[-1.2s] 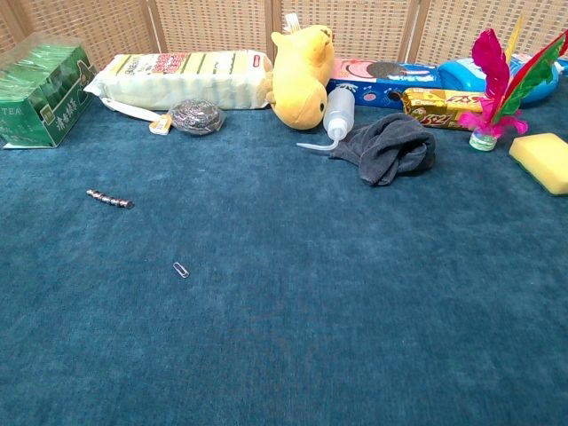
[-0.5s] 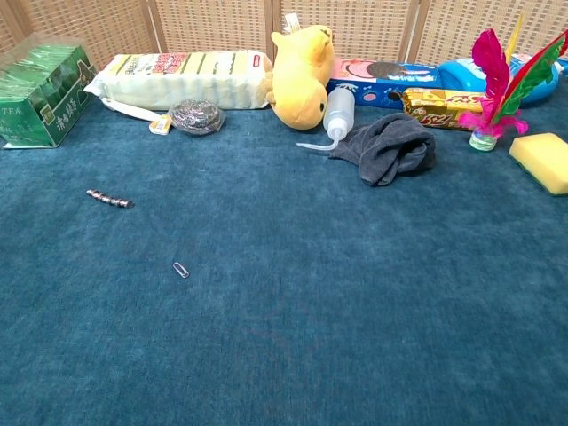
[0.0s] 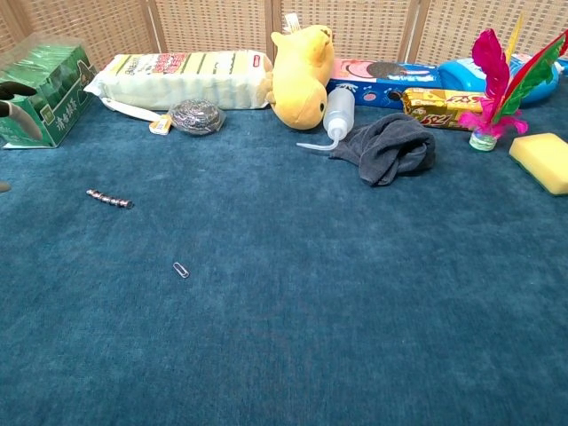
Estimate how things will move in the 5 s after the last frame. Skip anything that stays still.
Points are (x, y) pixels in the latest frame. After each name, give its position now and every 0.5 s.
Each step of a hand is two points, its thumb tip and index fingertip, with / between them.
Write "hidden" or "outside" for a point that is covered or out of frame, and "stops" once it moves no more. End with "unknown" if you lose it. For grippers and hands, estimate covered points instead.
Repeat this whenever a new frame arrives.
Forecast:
five-fingered robot hand: (8, 187)/(40, 138) (40, 191)/(61, 159) (64, 196)/(82, 171) (80, 199)/(97, 176) (86, 200)/(99, 180) (88, 201)/(95, 187) (88, 198)/(100, 184) (89, 197)/(99, 186) stops

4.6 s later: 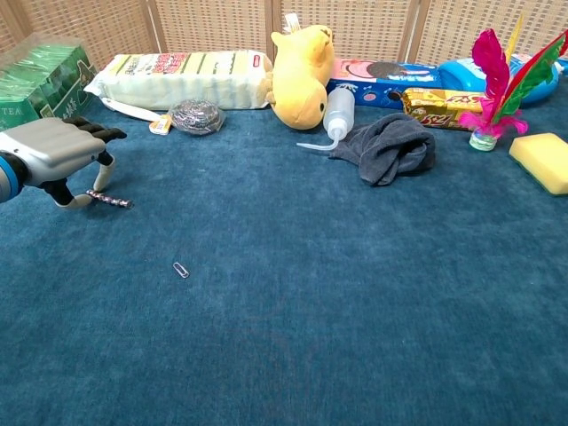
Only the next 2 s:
chain of silver magnetic beads: (110, 200) (110, 200) (109, 194) (108, 175) (114, 157)
five-fingered robot hand: (91, 198)/(97, 189) (91, 198)/(98, 189) (89, 189)/(95, 181) (89, 164)/(96, 156) (97, 140)/(105, 133)

